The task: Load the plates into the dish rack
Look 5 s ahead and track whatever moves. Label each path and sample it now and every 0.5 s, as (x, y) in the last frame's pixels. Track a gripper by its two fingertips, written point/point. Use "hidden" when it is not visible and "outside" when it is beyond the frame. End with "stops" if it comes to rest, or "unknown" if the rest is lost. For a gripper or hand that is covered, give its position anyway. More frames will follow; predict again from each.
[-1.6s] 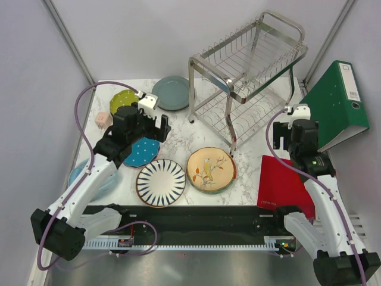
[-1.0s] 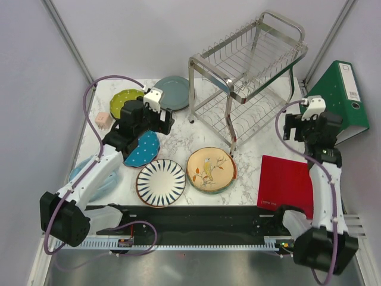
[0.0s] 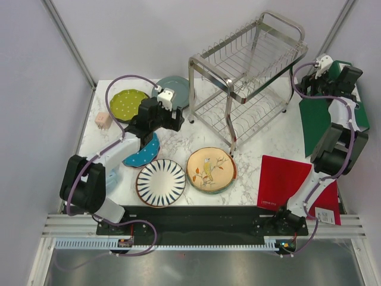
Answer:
metal two-tier dish rack: (246, 82) (247, 83) (248, 83) (252, 82) (256, 78) (257, 77) (257, 77) (261, 75) (268, 69) (267, 67) (266, 66)
robot's left gripper: (168, 112)/(184, 119) (171, 108)/(187, 114) (178, 99)/(192, 105) (194, 90)/(198, 93) (203, 75)/(206, 77) (190, 90)/(199, 97) (207, 95)/(216, 106) (218, 95)/(226, 104) (221, 81)/(228, 88) (214, 71)/(224, 77) (198, 82)/(214, 93)
robot's right gripper: (293, 86)/(305, 78) (286, 83)/(290, 80) (289, 88)/(293, 86) (296, 92)/(299, 90) (298, 95)/(302, 93) (296, 100)/(308, 95) (300, 91)/(312, 88) (301, 92)/(309, 90) (303, 93)/(308, 92) (302, 92)/(311, 90) (299, 97)/(311, 93)

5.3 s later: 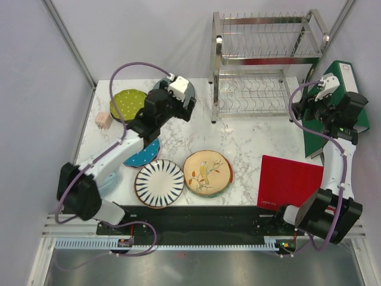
robot's left gripper: (176, 94)/(195, 105) (175, 152)/(185, 158) (180, 157)/(187, 160) (177, 151)/(185, 153) (175, 149)/(183, 151) (175, 146)/(184, 149) (175, 146)/(184, 148) (175, 146)/(183, 148) (174, 146)/(183, 148) (174, 145)/(183, 148) (181, 135)/(187, 143)
robot's right gripper: (290, 105)/(301, 101) (238, 154)/(243, 153) (230, 164)/(234, 164) (226, 163)/(230, 162) (224, 165)/(228, 164) (226, 157)/(230, 155) (227, 165)/(230, 164) (227, 164)/(231, 162) (225, 167)/(229, 165) (225, 167)/(225, 167) (227, 150)/(227, 150)

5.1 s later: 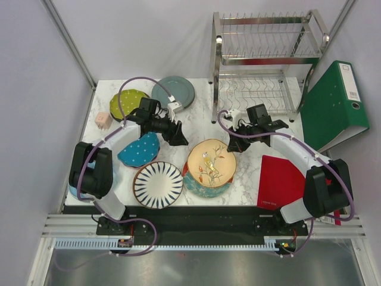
beige bird plate: (212, 163) (211, 163) (210, 163) (209, 163) (209, 163) (208, 162) (209, 159) (213, 117) (247, 19) (301, 13) (320, 15)
robot's left gripper: (183, 135)/(189, 143) (195, 149)/(198, 157) (198, 151)/(198, 151) (198, 151)/(198, 151) (198, 150)/(198, 150) (198, 148)/(198, 148) (198, 139)/(201, 144) (162, 86)/(179, 101) (160, 95)/(178, 106) (173, 95)/(190, 105) (177, 96)/(193, 105)
robot's right gripper: (228, 150)/(228, 150) (227, 149)/(227, 149) (226, 149)/(226, 149) (220, 157)/(223, 153) (220, 157)/(221, 155) (219, 157)/(220, 154) (220, 154)/(220, 154) (228, 113)/(228, 113) (268, 15)/(268, 15) (327, 15)/(327, 15) (335, 18)/(335, 18)

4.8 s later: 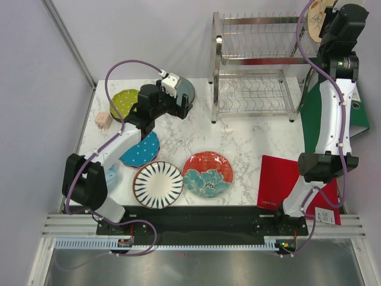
beige bird plate: (321, 15) (317, 17) (315, 15) (313, 14) (310, 18) (309, 18) (310, 17) (309, 20) (309, 21) (308, 19) (307, 17)
robot's left gripper: (176, 95)/(192, 105) (179, 96)/(195, 105) (180, 95)/(195, 105) (181, 97)/(196, 105) (182, 97)/(198, 105) (184, 97)/(199, 105) (184, 97)/(199, 105) (186, 97)/(200, 105) stops
robot's right gripper: (338, 17)/(338, 17) (333, 21)/(333, 21) (335, 17)/(335, 17) (332, 17)/(332, 17) (326, 20)/(326, 20) (325, 22)/(325, 22) (326, 23)/(326, 23) (324, 24)/(324, 24) (325, 25)/(325, 25) (326, 22)/(326, 22) (324, 19)/(324, 19)

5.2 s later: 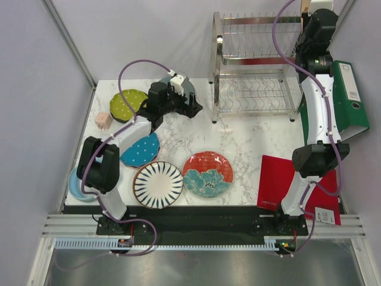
beige bird plate: (306, 15) (301, 21) (302, 20) (303, 21) (302, 22) (303, 24) (306, 25) stops
robot's left gripper: (188, 99)/(202, 107) (188, 99)/(203, 107) (189, 98)/(203, 106) (189, 98)/(203, 106) (189, 98)/(203, 106) (190, 97)/(204, 105) (188, 97)/(202, 104) (188, 119)/(200, 124) (190, 134)/(201, 136) (194, 144)/(202, 146) (193, 156)/(198, 157)
robot's right gripper: (324, 20)/(324, 20) (317, 28)/(317, 28) (319, 23)/(319, 23) (321, 22)/(321, 22) (317, 27)/(317, 27) (318, 29)/(318, 29) (318, 27)/(340, 26) (345, 13)/(378, 17) (259, 130)/(271, 132) (236, 145)/(245, 148) (230, 150)/(239, 151)

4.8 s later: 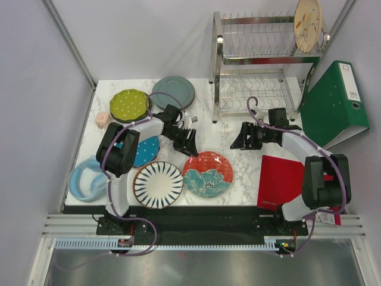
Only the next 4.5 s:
red plate with teal flower: (208, 174) (210, 172) (212, 170) (213, 166) (214, 163) (218, 123) (249, 60) (295, 8) (307, 5) (318, 2)
robot's left gripper: (191, 155)/(198, 156) (198, 156)/(199, 156) (202, 150)/(202, 150) (204, 145)/(204, 145) (204, 138)/(206, 140) (179, 100)/(188, 107) (178, 103)/(188, 108) (182, 103)/(192, 107) (183, 106)/(193, 110) (184, 108)/(194, 112)
robot's right gripper: (231, 147)/(239, 148) (230, 152)/(238, 152) (226, 154)/(234, 155) (223, 156)/(228, 157) (225, 155)/(225, 155) (232, 132)/(232, 132) (266, 49)/(266, 49) outside outside outside

